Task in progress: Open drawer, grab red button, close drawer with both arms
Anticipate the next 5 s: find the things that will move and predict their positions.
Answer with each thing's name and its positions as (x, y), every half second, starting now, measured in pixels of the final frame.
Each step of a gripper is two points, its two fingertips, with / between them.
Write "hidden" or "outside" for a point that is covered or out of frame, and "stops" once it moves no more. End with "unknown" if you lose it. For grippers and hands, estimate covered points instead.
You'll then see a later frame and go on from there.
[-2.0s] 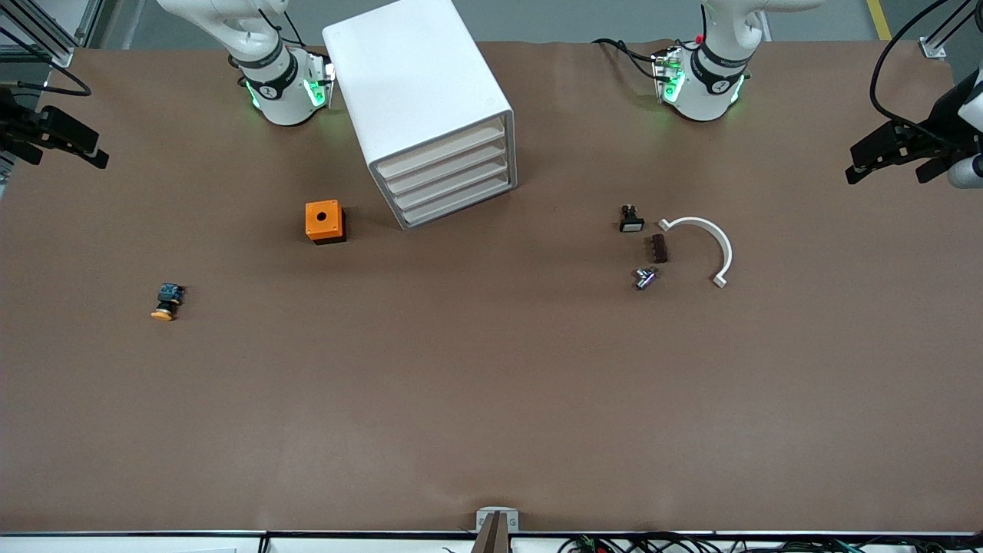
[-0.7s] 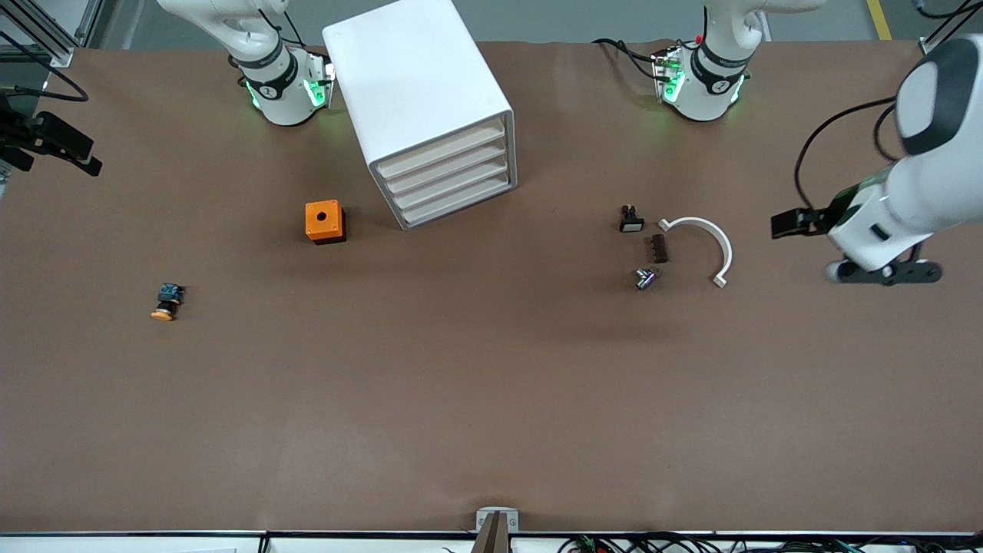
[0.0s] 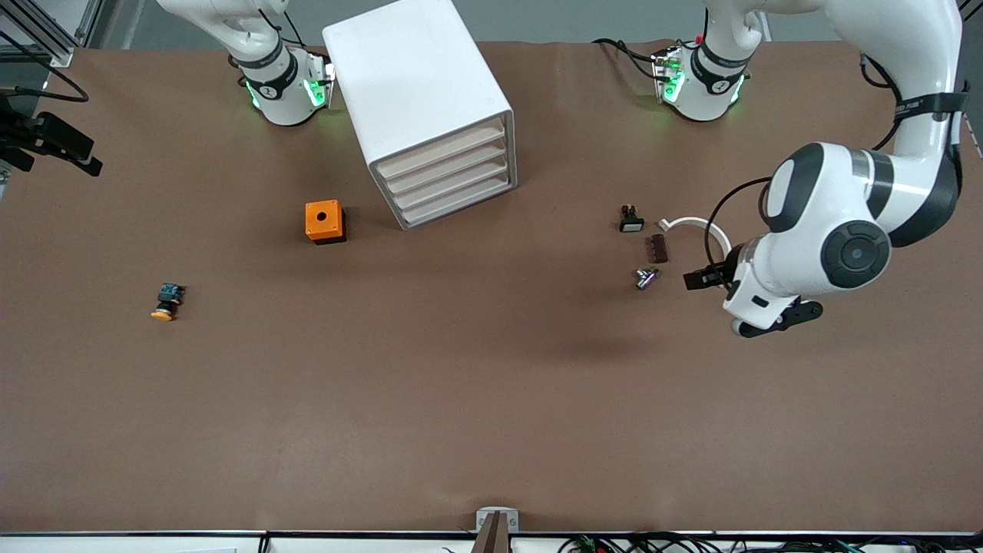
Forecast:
white drawer: (424, 111) (424, 111) (424, 111) (424, 111) (424, 111) (424, 111) (424, 111) (424, 111) (424, 111) (427, 118) (438, 141)
robot's left gripper: (694, 278)/(741, 264) (649, 285)/(682, 252) (603, 281)/(620, 238) (574, 256)/(582, 214) (544, 232)/(548, 196) (517, 209)/(521, 175) (499, 187)/(502, 162) (489, 169)/(490, 153) (485, 159)/(486, 144) (479, 146)/(479, 141) (482, 152)/(482, 149)

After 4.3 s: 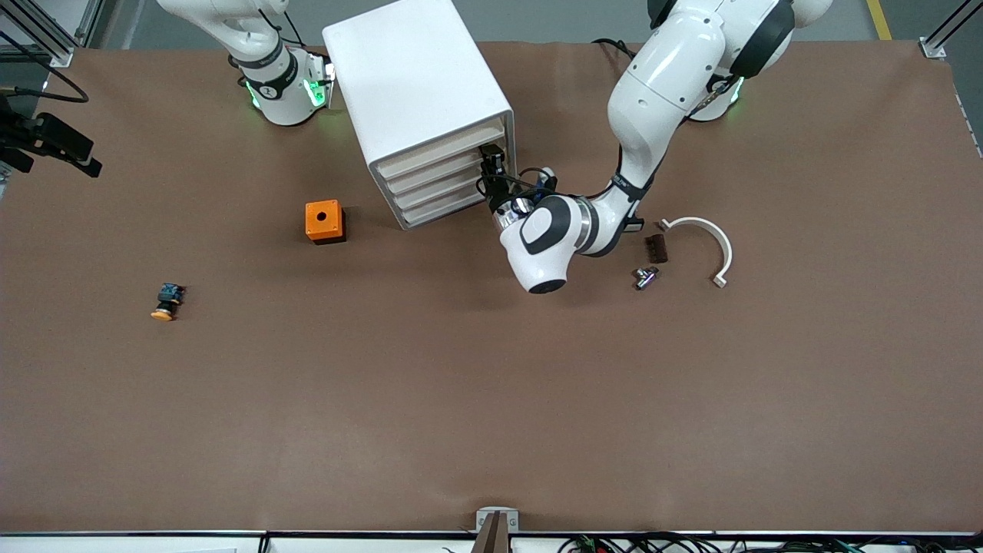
white drawer: (424, 111) (435, 133) (445, 156) (454, 177) (459, 190) (463, 202) stops
red push button: hidden hidden hidden (476, 189) (480, 204) (485, 218) stops
robot's left gripper: (479, 148)/(480, 139) (480, 146)/(480, 144) (495, 176)/(495, 173) (514, 206)/(514, 203) (519, 217)/(520, 209) (529, 245)/(532, 215) (542, 267)/(550, 231) (552, 274)/(573, 234) (567, 281)/(601, 246) (581, 295)/(618, 263) (604, 332)/(645, 303)
robot's right gripper: (33, 167)/(96, 171) (33, 167)/(96, 171) (33, 167)/(96, 171) (33, 167)/(96, 171) (32, 168)/(96, 172) (36, 172)/(99, 177) (40, 183)/(102, 188) (52, 219)/(113, 225) (82, 229)/(137, 238) (218, 213)/(269, 228) (324, 200)/(369, 222)

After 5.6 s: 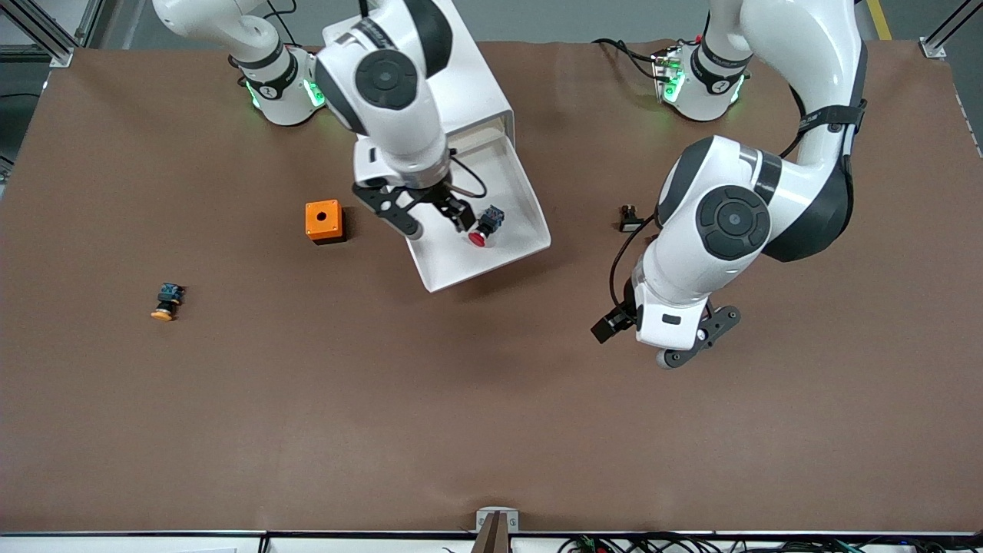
red push button: (487, 226) (487, 226) (487, 226) (487, 226) (480, 231) (433, 249) (353, 277) (289, 305) (248, 309) (217, 305) (193, 305)
robot's left gripper: (604, 333)/(645, 304) (608, 335)/(649, 306) (607, 335)/(648, 305) (607, 335)/(648, 305) (605, 334)/(646, 304) (591, 326)/(633, 299) (549, 314)/(592, 292) (523, 307)/(566, 290) (502, 303)/(545, 289) (487, 283)/(529, 271) (475, 271)/(517, 262)
robot's right gripper: (425, 198)/(462, 226) (458, 195)/(491, 222) (466, 205)/(499, 230) (473, 207)/(503, 228) (485, 215)/(500, 225) (438, 237)/(456, 247) (333, 269)/(353, 277) (267, 293)/(287, 299) (240, 297)/(259, 300) (211, 295)/(229, 297) (189, 296)/(207, 298)

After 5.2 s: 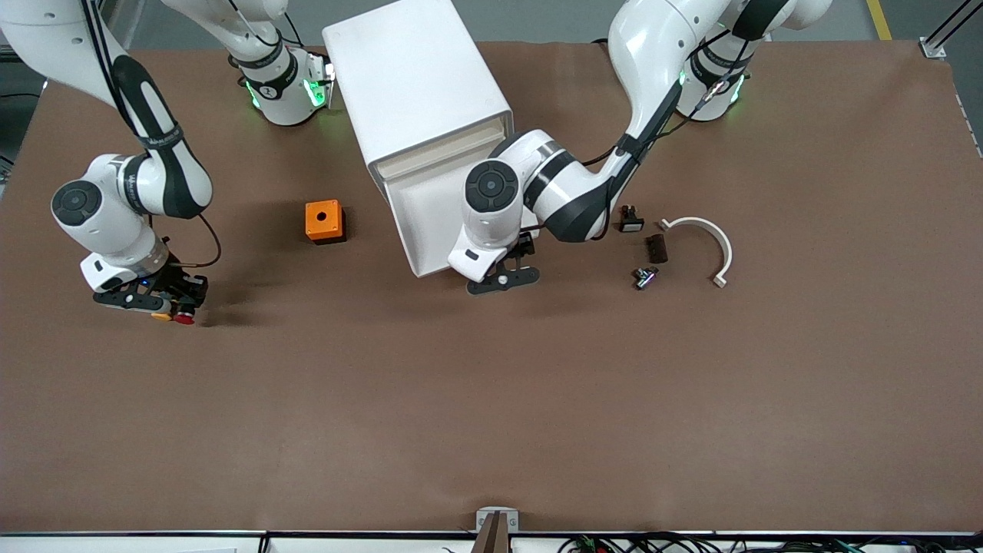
white drawer: (458, 198) (454, 191) (445, 163) (439, 149) (434, 134) (427, 118) (424, 111) stops
red push button: (186, 306) (194, 304) (206, 304) (210, 303) stops
robot's left gripper: (472, 267)/(514, 258) (468, 261)/(510, 253) (445, 234)/(487, 227) (434, 217)/(476, 212) (426, 206)/(468, 201) (420, 199)/(462, 194) (421, 197)/(462, 191) (421, 197)/(462, 191) (417, 193)/(457, 186) (416, 193)/(455, 181) (416, 194)/(453, 178)
robot's right gripper: (182, 297)/(199, 299) (188, 296)/(205, 298) (200, 296)/(216, 298) (204, 296)/(220, 298) (206, 290)/(221, 292) (205, 289)/(221, 291) (206, 296)/(221, 298) (202, 297)/(218, 299) (206, 295)/(222, 296) (204, 295)/(224, 297) (179, 287)/(217, 291)

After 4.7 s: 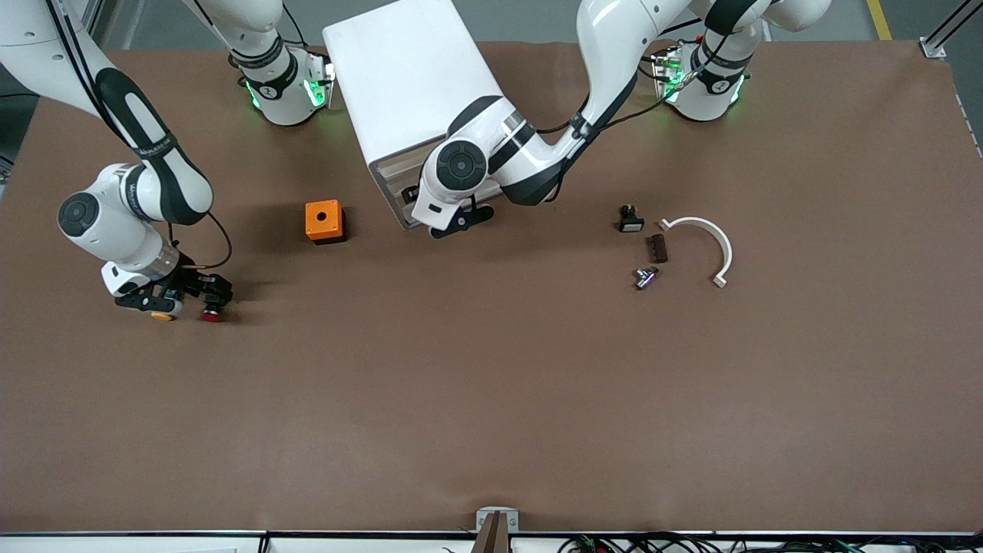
robot's left gripper: (416, 194)/(454, 179) (416, 195)/(453, 178) (430, 228)/(468, 209) (463, 244)/(505, 228) (523, 238)/(570, 227) (606, 211)/(655, 209) (692, 174)/(743, 177) (785, 168)/(836, 171) (810, 165)/(863, 166) (858, 159)/(911, 157) (842, 166)/(900, 164)
robot's right gripper: (198, 293)/(226, 297) (162, 279)/(202, 283) (99, 235)/(151, 240) (79, 219)/(136, 223) (76, 220)/(132, 222) (54, 209)/(112, 210) (53, 204)/(112, 206) (29, 187)/(91, 189) (41, 177)/(102, 178) (42, 173)/(102, 174) (37, 170)/(97, 171)

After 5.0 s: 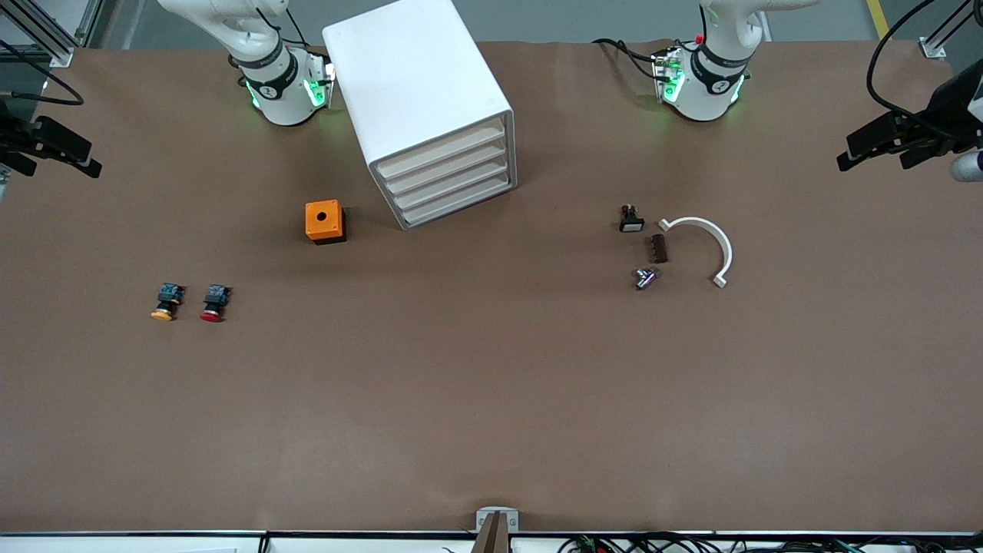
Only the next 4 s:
robot's left gripper: (841, 166)/(899, 164) (847, 166)/(905, 164) (844, 167)/(901, 162) (828, 166)/(886, 160) (840, 162)/(902, 160) (841, 162)/(902, 160) (852, 168)/(914, 165) (851, 178)/(916, 175) (838, 176)/(904, 174)

